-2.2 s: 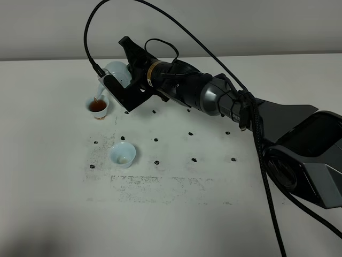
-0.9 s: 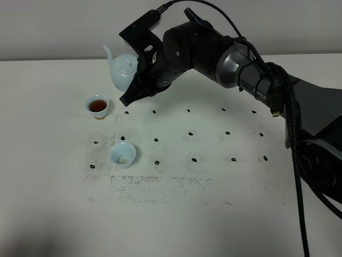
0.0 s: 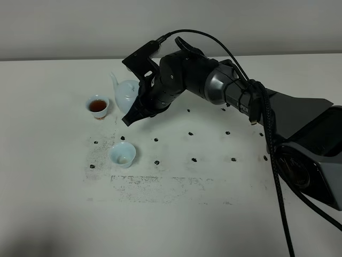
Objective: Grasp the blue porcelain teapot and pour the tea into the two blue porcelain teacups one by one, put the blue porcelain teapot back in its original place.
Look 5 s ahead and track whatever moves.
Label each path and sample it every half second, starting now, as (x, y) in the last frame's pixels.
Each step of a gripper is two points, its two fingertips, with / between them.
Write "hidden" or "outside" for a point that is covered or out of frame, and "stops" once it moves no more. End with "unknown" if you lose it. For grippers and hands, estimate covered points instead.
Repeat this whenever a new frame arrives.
pale blue porcelain teapot: (129, 96) (148, 101) (177, 115) (163, 129) (149, 141) (143, 135) (141, 132) (142, 132) (138, 125) (138, 122) (138, 119)
black robot gripper: (142, 108)/(146, 104) (161, 112)/(165, 108) (194, 124)/(197, 120) (181, 133)/(182, 128) (168, 140)/(167, 134) (162, 130)/(161, 125) (160, 126)/(157, 120) (159, 123)/(157, 118) (156, 115)/(153, 109) (155, 111)/(152, 106) (153, 106)/(149, 101)

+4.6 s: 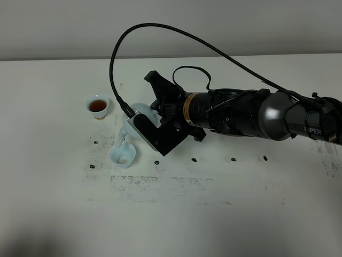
black robot gripper: (155, 111)/(152, 106) (152, 106)/(149, 101) (153, 112)/(150, 108) (153, 110)/(149, 106) (152, 108)/(148, 104) (152, 108)/(148, 103) (152, 108)/(148, 103) (151, 105)/(147, 101) stops

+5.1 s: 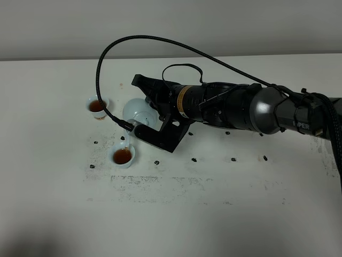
pale blue porcelain teapot: (140, 117) (140, 116) (140, 95) (140, 76) (152, 98) (163, 120) (166, 131) (169, 130) (190, 111) (238, 99) (269, 106)
black robot gripper: (150, 104)/(146, 100) (150, 103)/(147, 99) (158, 91)/(156, 86) (165, 79)/(165, 74) (170, 106)/(172, 102) (175, 133)/(179, 130) (176, 145)/(180, 142) (179, 145)/(184, 142) (202, 127)/(207, 124) (250, 117)/(255, 114) (277, 124)/(282, 122)

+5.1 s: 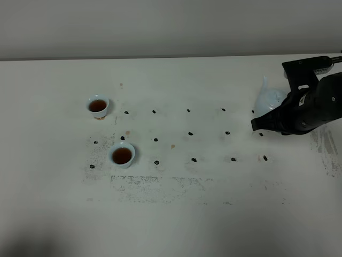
pale blue porcelain teapot: (273, 107) (268, 116) (267, 119) (267, 122) (266, 125) (266, 126) stops
black robot gripper: (280, 125)/(285, 124) (273, 134)/(278, 132) (273, 137)/(278, 135) (272, 139)/(278, 138) (272, 142)/(277, 141) (272, 143)/(277, 142) (270, 144)/(280, 144) (268, 147)/(288, 147) (269, 153)/(292, 153) (303, 151)/(328, 149) outside

